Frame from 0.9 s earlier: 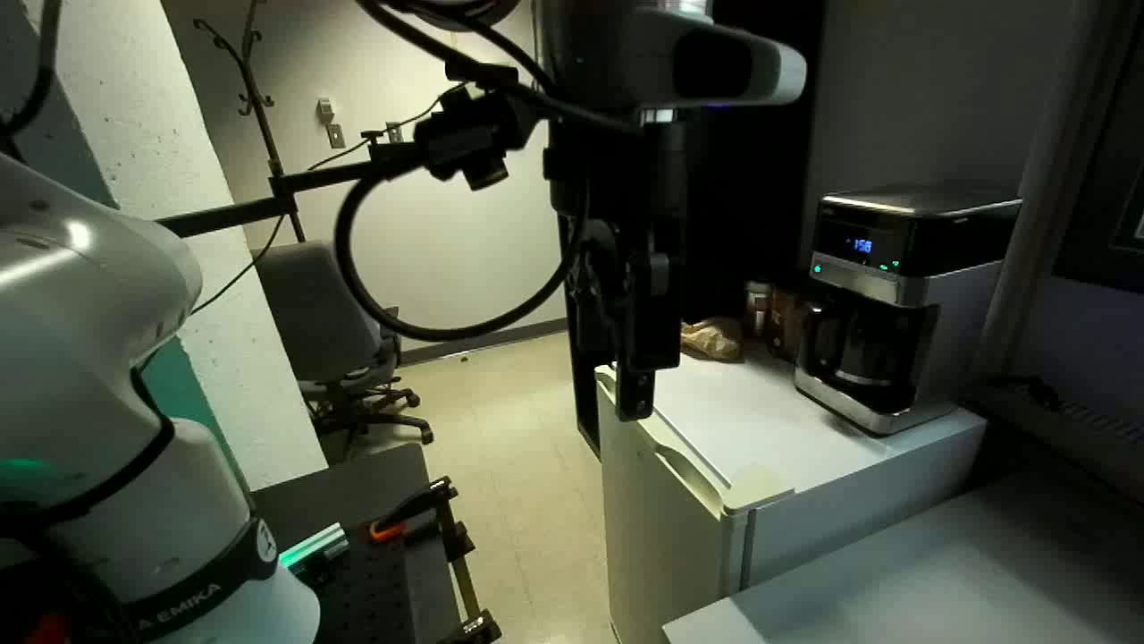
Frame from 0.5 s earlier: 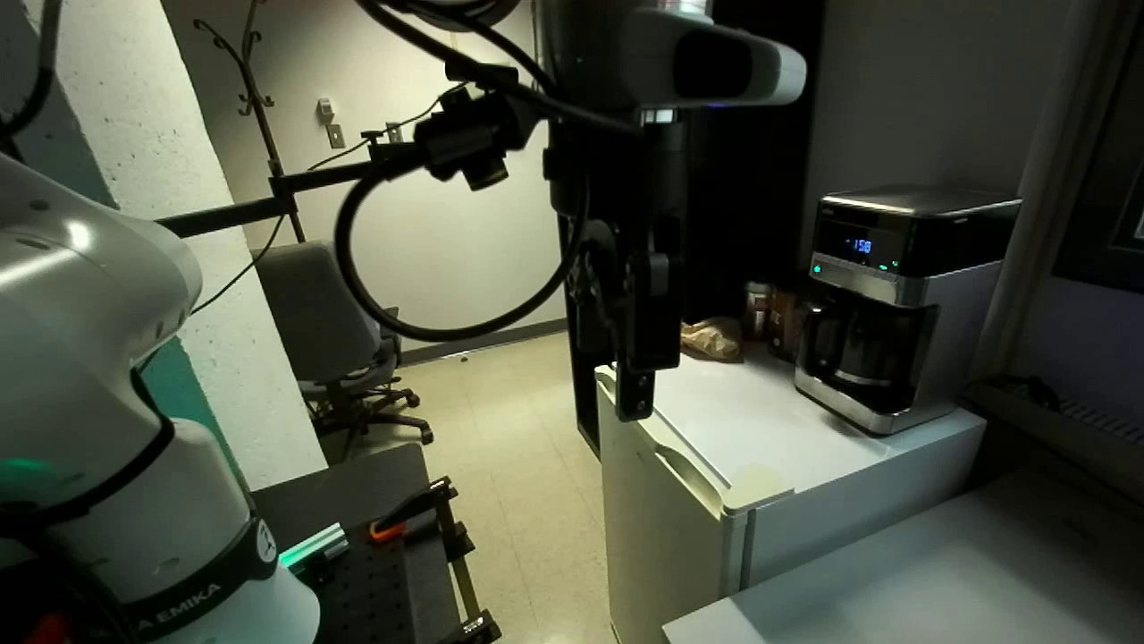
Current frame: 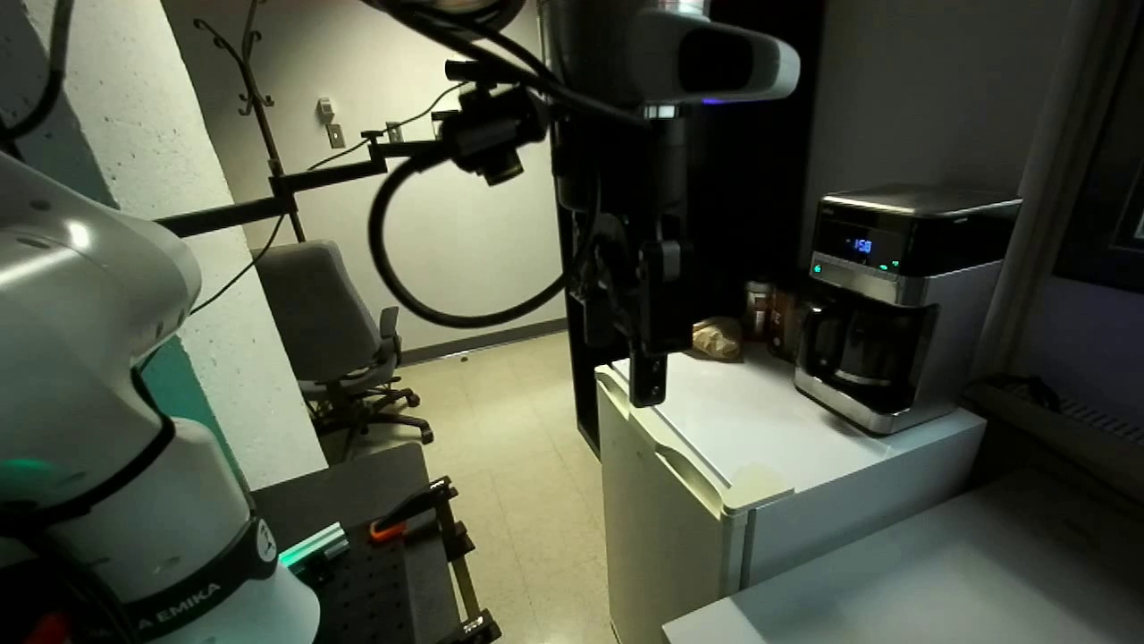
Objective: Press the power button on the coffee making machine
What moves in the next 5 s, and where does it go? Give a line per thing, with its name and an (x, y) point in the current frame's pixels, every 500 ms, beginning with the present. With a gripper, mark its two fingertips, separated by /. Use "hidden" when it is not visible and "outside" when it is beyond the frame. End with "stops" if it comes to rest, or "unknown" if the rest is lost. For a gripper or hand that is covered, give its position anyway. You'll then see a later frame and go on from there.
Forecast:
gripper: (647, 409)/(603, 353) (713, 356)/(648, 330) (757, 322)/(687, 319) (772, 306)/(742, 313) (775, 285)/(774, 285) (784, 271)/(783, 271) (794, 269)/(793, 270) (805, 272)/(804, 273) (812, 274)/(811, 275) stops

